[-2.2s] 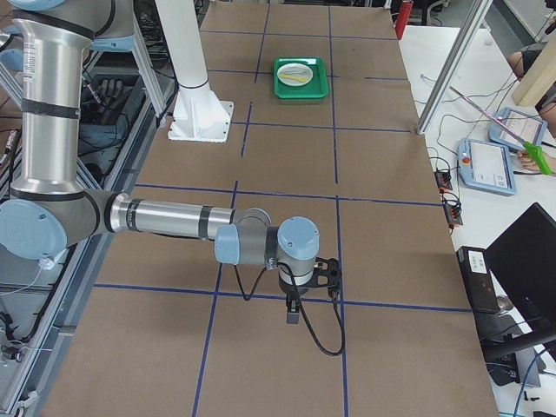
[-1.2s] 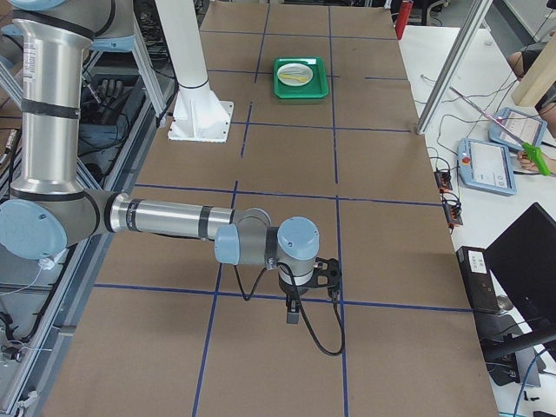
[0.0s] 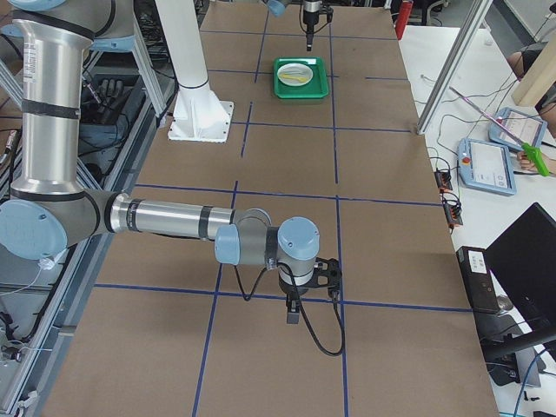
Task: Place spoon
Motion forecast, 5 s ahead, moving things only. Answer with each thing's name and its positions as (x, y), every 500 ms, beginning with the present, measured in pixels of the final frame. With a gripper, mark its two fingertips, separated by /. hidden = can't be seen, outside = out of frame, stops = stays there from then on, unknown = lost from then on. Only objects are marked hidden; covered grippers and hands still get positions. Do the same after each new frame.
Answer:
yellow plastic spoon: (294, 77) (294, 77) (294, 77) (294, 77) (294, 77) (294, 77) (294, 77) (295, 75) (299, 67) (302, 60) (303, 73)
robot's left gripper: (308, 46)/(307, 55) (302, 64)/(302, 73) (298, 72)/(297, 80) (297, 77)/(296, 84) (295, 79)/(294, 85) (294, 80)/(293, 85) (294, 82)/(293, 83) (294, 80)/(294, 82) (298, 67)/(298, 69) (303, 64)/(303, 66) (304, 76)/(304, 77)

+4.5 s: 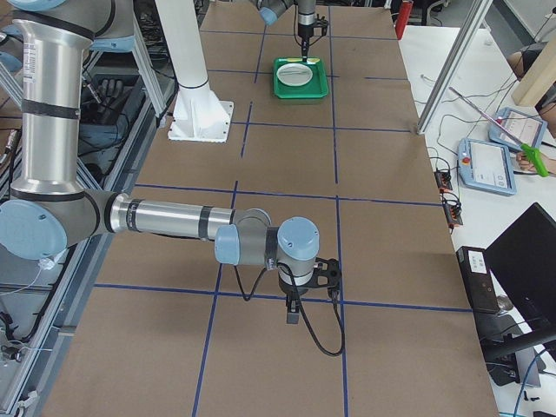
yellow plastic spoon: (302, 60) (303, 73) (302, 82) (299, 88) stops
robot's left gripper: (303, 64)/(303, 65) (304, 75)/(304, 77) (302, 87)/(302, 88) (299, 91)/(299, 93) (298, 92)/(298, 94) (299, 89)/(299, 92) (308, 69)/(307, 75) (330, 34)/(327, 43) (331, 8)/(326, 17) outside/(310, 7) outside/(305, 5)

